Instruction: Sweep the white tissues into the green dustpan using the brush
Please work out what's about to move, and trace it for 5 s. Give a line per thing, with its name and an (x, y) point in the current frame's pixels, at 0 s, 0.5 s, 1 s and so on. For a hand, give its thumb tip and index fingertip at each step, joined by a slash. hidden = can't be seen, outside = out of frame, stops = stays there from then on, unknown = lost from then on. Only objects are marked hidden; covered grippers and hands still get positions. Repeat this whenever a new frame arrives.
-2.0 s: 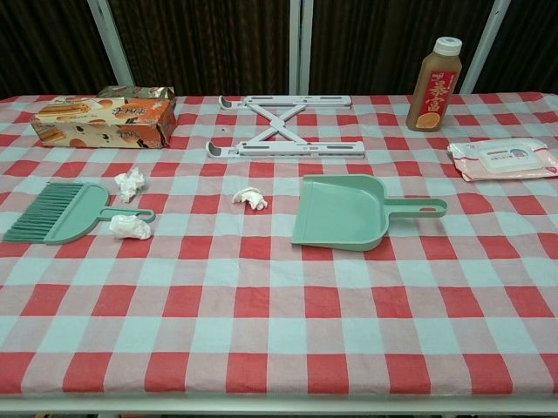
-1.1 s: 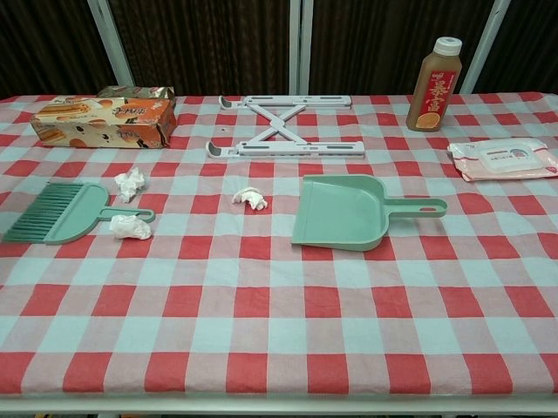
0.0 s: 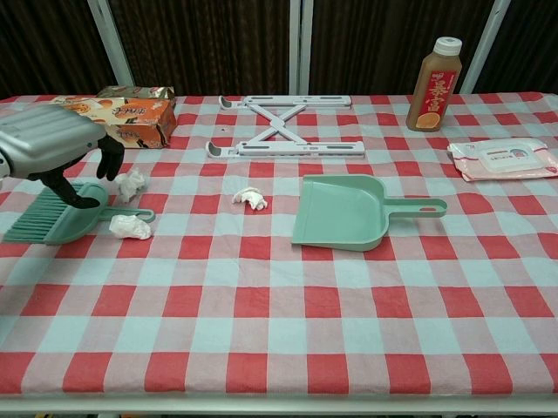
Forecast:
green hand brush: (71, 213) (71, 213) (71, 213) (71, 213) (71, 213) (71, 212) (61, 189) (42, 152) (35, 159) (34, 162) (34, 165)
left robot hand: (99, 204)/(111, 179) (100, 217)/(113, 193) (105, 226)/(120, 203) (112, 226)/(132, 205) (112, 226)/(131, 207) (112, 224)/(129, 206) (106, 179)/(112, 159) (72, 128)/(65, 110) (67, 135)/(60, 116) (65, 138)/(59, 120) (66, 143)/(59, 125)
right robot hand: outside outside outside outside outside outside outside (501, 200)/(492, 176) (445, 208)/(445, 188) (427, 216)/(429, 196) (419, 210)/(422, 190)

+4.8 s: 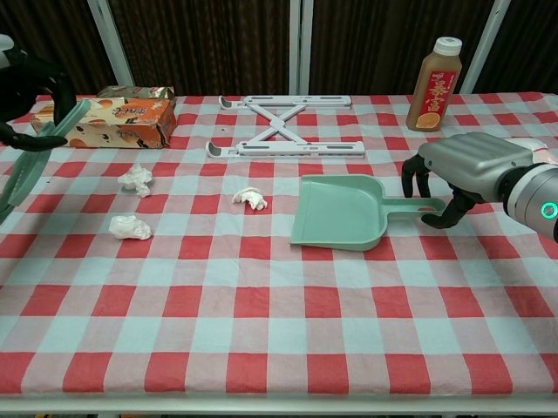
green hand brush: (34, 164) (35, 168) (54, 170) (96, 168) (138, 168) (194, 173) (197, 167) (134, 169) (140, 192) (187, 180) (241, 175)
green dustpan: (350, 212) (343, 201) (338, 198) (333, 203) (319, 204) (303, 204) (305, 204) (312, 205) (310, 203) (300, 206) (283, 207)
crumpled white tissue: (135, 179) (135, 179) (135, 179) (135, 179) (154, 181) (203, 189) (237, 198) (237, 199) (237, 199) (236, 199) (253, 196)
crumpled white tissue: (130, 227) (130, 227) (130, 227) (130, 227) (131, 230) (139, 237) (146, 239) (146, 239) (146, 239) (184, 224) (232, 221)
crumpled white tissue: (250, 199) (250, 199) (250, 199) (250, 199) (249, 198) (254, 198) (267, 201) (274, 203) (271, 202) (265, 205) (276, 210)
left robot hand: (66, 141)/(59, 123) (67, 145)/(59, 127) (84, 146)/(77, 130) (122, 144)/(116, 130) (164, 145)/(160, 133) (220, 148)/(216, 136) (218, 137)/(215, 126) (153, 139)/(150, 128) (160, 159)/(150, 148) (209, 144)/(200, 136) (266, 136)/(256, 128)
right robot hand: (422, 218)/(425, 198) (415, 199)/(418, 179) (410, 188)/(412, 168) (404, 189)/(405, 169) (389, 191)/(390, 172) (373, 196)/(376, 176) (374, 197)/(376, 177) (380, 193)/(382, 173) (378, 192)/(379, 172) (368, 195)/(370, 175) (351, 197)/(354, 177)

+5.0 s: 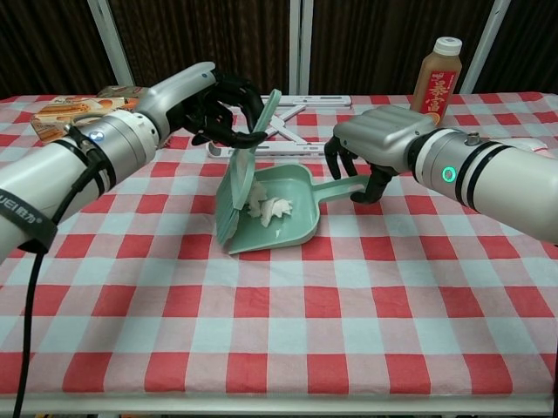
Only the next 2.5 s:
green hand brush: (241, 175) (246, 160) (212, 150) (141, 165) (138, 206) (138, 206)
green dustpan: (283, 207) (278, 208) (285, 207) (303, 205) stops
crumpled white tissue: (253, 196) (270, 200) (290, 202) (306, 199) stops
crumpled white tissue: (232, 221) (247, 220) (267, 217) (284, 214) stops
crumpled white tissue: (276, 210) (282, 219) (296, 223) (313, 221) stops
left robot hand: (266, 136)/(256, 128) (273, 115)/(263, 107) (240, 108)/(230, 99) (172, 139)/(165, 127) (154, 180)/(182, 123) (10, 117)/(26, 31)
right robot hand: (351, 197)/(354, 177) (346, 200)/(350, 180) (353, 201)/(357, 181) (380, 202)/(372, 165) (427, 184)/(402, 118) outside

